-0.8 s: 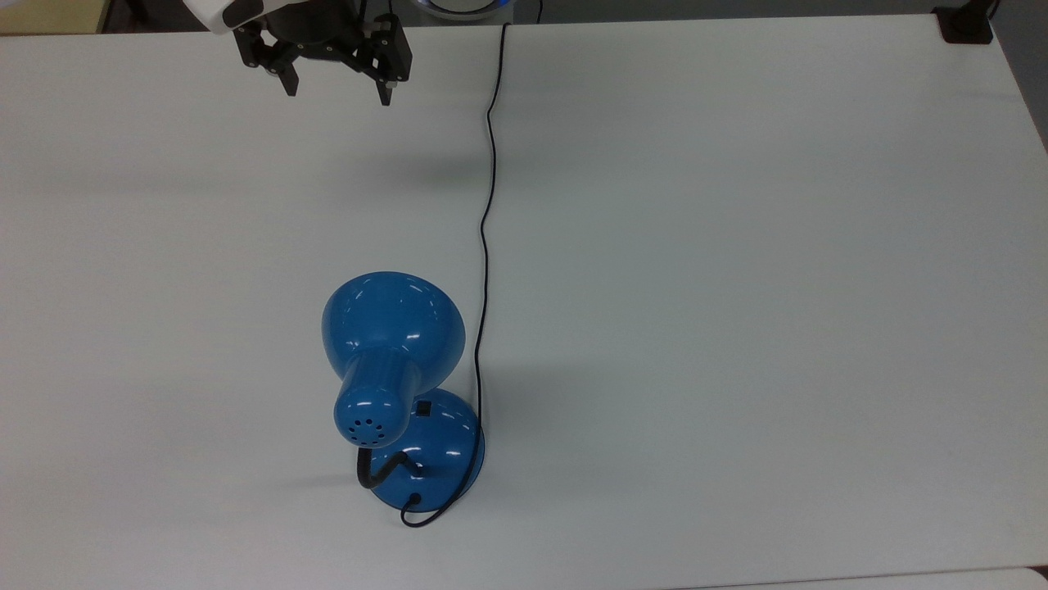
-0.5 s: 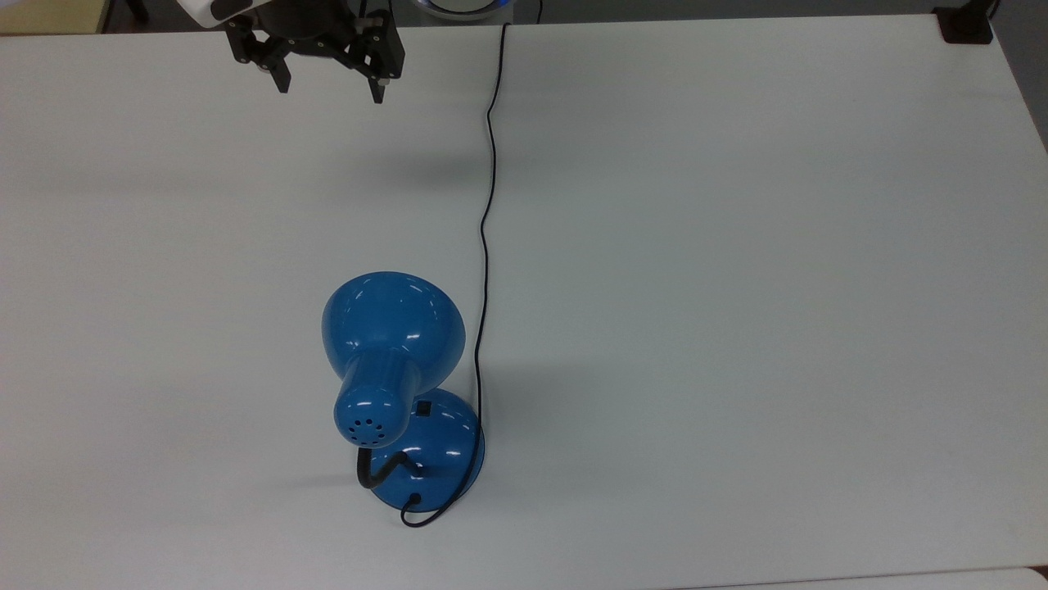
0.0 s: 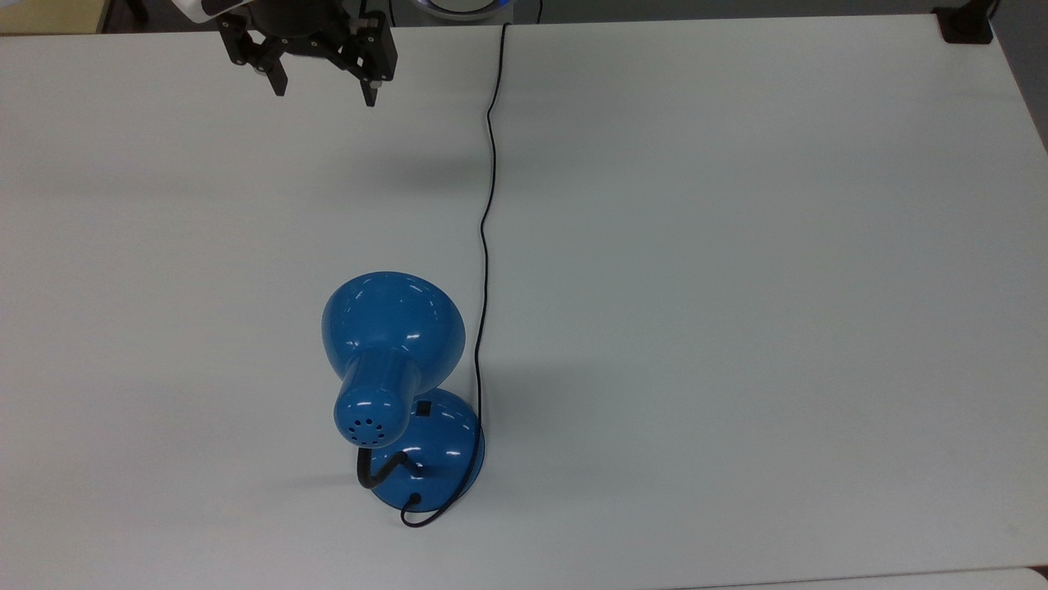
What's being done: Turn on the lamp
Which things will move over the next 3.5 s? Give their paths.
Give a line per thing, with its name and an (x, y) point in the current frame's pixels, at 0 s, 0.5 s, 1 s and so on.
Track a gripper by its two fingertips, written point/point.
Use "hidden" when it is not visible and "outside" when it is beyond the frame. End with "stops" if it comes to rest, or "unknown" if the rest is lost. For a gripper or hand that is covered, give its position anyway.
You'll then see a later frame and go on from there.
gripper: (287, 90)/(370, 99) (324, 171)/(354, 173) (386, 295)/(386, 295) (413, 356)/(413, 356) (422, 396)/(422, 396) (425, 418)/(425, 418) (423, 423)/(423, 423) (407, 278)/(409, 279)

